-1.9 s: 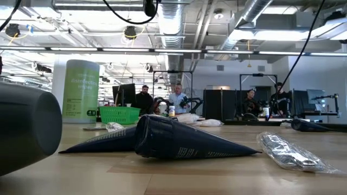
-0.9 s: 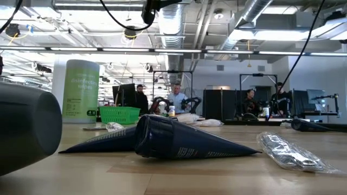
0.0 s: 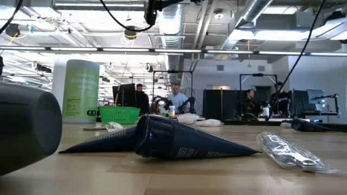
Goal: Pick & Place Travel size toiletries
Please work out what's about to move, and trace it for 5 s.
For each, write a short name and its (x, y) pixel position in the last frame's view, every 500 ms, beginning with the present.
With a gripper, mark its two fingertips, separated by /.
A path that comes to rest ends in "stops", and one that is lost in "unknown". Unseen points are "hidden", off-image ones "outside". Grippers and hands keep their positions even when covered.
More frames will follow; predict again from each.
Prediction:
robot's left gripper: outside (191, 1)/outside outside outside outside (180, 1)/(180, 0) (143, 6)/(143, 5) (74, 8)/(74, 7) outside outside outside
robot's right gripper: (191, 2)/(193, 3) (193, 4)/(194, 5) (193, 4)/(195, 5) (193, 4)/(195, 5) (191, 2)/(196, 8) outside/(206, 3) outside outside outside/(212, 1) stops

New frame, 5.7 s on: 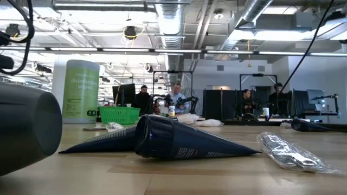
robot's left gripper: outside outside outside outside outside outside outside (125, 8)/(125, 8) (35, 31)/(35, 31) outside outside

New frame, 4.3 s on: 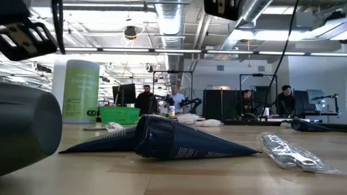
dark gray bottle: hidden hidden (52, 122) (50, 122) (54, 123) (60, 124) (65, 124) (70, 125) (72, 125) (69, 125) (68, 125)
navy blue tube: (125, 138) (125, 138) (125, 138) (125, 138) (126, 138) (127, 138) (131, 138) (134, 138) (137, 138) stops
robot's left gripper: outside outside (22, 111)/(22, 111) (33, 69)/(33, 69) outside (52, 124)/(52, 124) (63, 55)/(63, 55) (46, 81)/(46, 81) outside (9, 106)/(9, 106) (43, 61)/(43, 61)
robot's right gripper: outside outside outside (187, 16)/(187, 16) (180, 25)/(180, 25) (181, 24)/(181, 24) (184, 27)/(184, 27) (174, 25)/(174, 25) (176, 23)/(176, 23) (173, 24)/(173, 24) (170, 23)/(170, 23)

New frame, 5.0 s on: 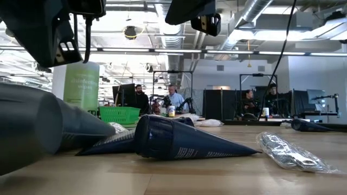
dark gray bottle: (68, 125) (68, 125) (68, 125) (85, 123) (85, 123) (85, 124) (86, 124) (86, 124) stops
robot's left gripper: (43, 61)/(43, 61) (60, 63)/(59, 63) (46, 68)/(46, 68) (30, 121)/(29, 121) (91, 73)/(89, 72) (105, 88)/(83, 86) (103, 108)/(70, 112) (99, 111)/(60, 112) (100, 110)/(63, 111) (97, 110)/(58, 110) (96, 110)/(56, 111)
robot's right gripper: (170, 23)/(170, 23) (165, 14)/(165, 14) (175, 16)/(175, 16) (179, 19)/(179, 19) (181, 16)/(181, 16) (197, 13)/(197, 13) (206, 14)/(206, 14) (205, 14)/(205, 14) (207, 13)/(207, 13) (203, 13)/(203, 13) (200, 5)/(200, 5)

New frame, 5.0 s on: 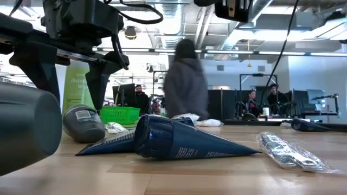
dark gray bottle: (83, 124) (79, 123) (79, 123) (79, 123) (79, 123) (79, 123) (78, 116) (70, 77) (62, 38) (24, 15) hidden
robot's left gripper: (96, 110)/(56, 111) (85, 128)/(39, 132) (87, 128)/(42, 132) (87, 127)/(43, 131) (85, 128)/(41, 131) (83, 128)/(39, 130) (84, 128)/(41, 130) (80, 135)/(43, 137) (80, 94)/(60, 87) outside outside
robot's right gripper: (200, 5)/(200, 5) (198, 6)/(198, 6) (198, 6)/(198, 6) (197, 7)/(197, 7) (199, 5)/(199, 5) (195, 10)/(195, 10) (195, 9)/(195, 9) (190, 3)/(190, 3) (189, 1)/(189, 1) outside outside

